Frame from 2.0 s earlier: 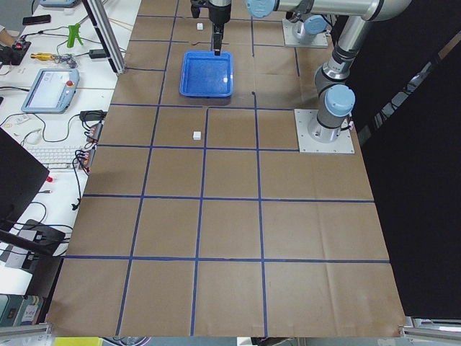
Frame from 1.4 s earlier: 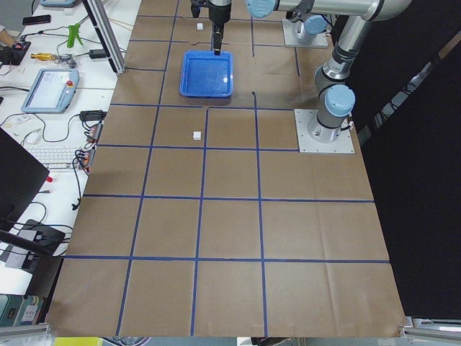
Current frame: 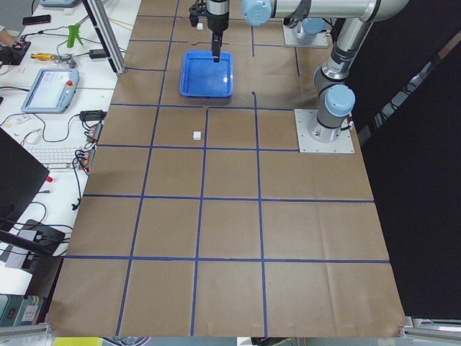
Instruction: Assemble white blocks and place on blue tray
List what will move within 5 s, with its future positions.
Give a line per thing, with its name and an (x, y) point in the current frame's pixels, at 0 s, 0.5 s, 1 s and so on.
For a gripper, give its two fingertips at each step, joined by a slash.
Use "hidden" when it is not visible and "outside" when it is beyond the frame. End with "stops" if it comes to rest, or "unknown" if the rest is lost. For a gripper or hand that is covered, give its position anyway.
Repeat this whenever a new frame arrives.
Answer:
small white block: (197, 136) (197, 136) (197, 136) (197, 136) (197, 136) (196, 135) (196, 129) (199, 110) (203, 90) (206, 73) (208, 74)
robot's left gripper: (216, 63)/(218, 49) (200, 90)/(203, 75) (184, 117)/(188, 102) (188, 134)/(190, 118) (195, 139)/(197, 125) (198, 140)/(198, 131) (195, 136)/(196, 130) (196, 114)/(198, 109) (200, 88)/(205, 84) (204, 74)/(211, 73) (207, 72)/(213, 72)
robot's right gripper: outside outside outside outside (203, 11)/(189, 11) (204, 20)/(190, 20) (209, 26)/(195, 26) (209, 26)/(195, 27) (207, 28)/(197, 28) (204, 28)/(199, 28) (202, 20)/(196, 20)

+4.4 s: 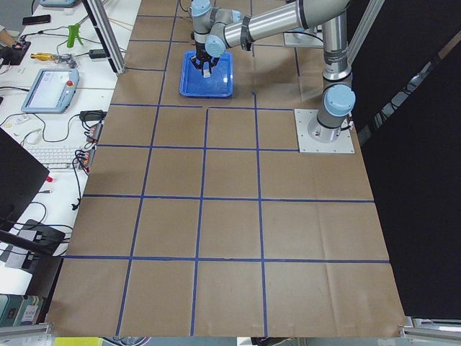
small white block: hidden hidden hidden hidden hidden hidden (210, 50) (210, 54) (211, 61) (211, 68) (212, 70)
robot's left gripper: (204, 75)/(210, 74) (207, 71)/(213, 71) (208, 76)/(214, 76) (208, 77)/(218, 76) (204, 67)/(220, 67) (208, 58)/(225, 56) (214, 55)/(232, 50) (219, 56)/(231, 45) (219, 54)/(223, 42) (216, 53)/(218, 41) (216, 53)/(218, 41)
robot's right gripper: (204, 28)/(199, 28) (202, 22)/(196, 22) (205, 10)/(199, 10) (212, 12)/(206, 11) (215, 22)/(209, 21) (219, 34)/(213, 34) (218, 47)/(212, 47) (213, 61)/(206, 61) (213, 68)/(207, 68) (216, 70)/(210, 70) (217, 72)/(211, 72)

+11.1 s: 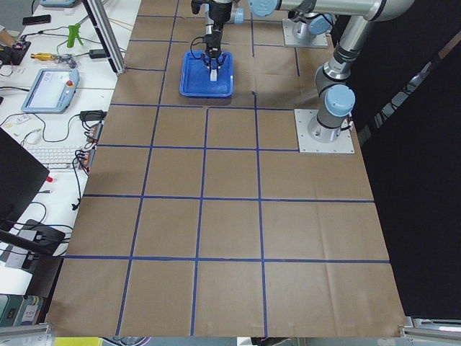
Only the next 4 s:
robot's right gripper: (218, 75)/(212, 75) (218, 75)/(212, 75) (220, 74)/(209, 75) (219, 71)/(204, 70) (213, 63)/(197, 61) (213, 49)/(200, 46) (211, 31)/(204, 25) (213, 8)/outside outside

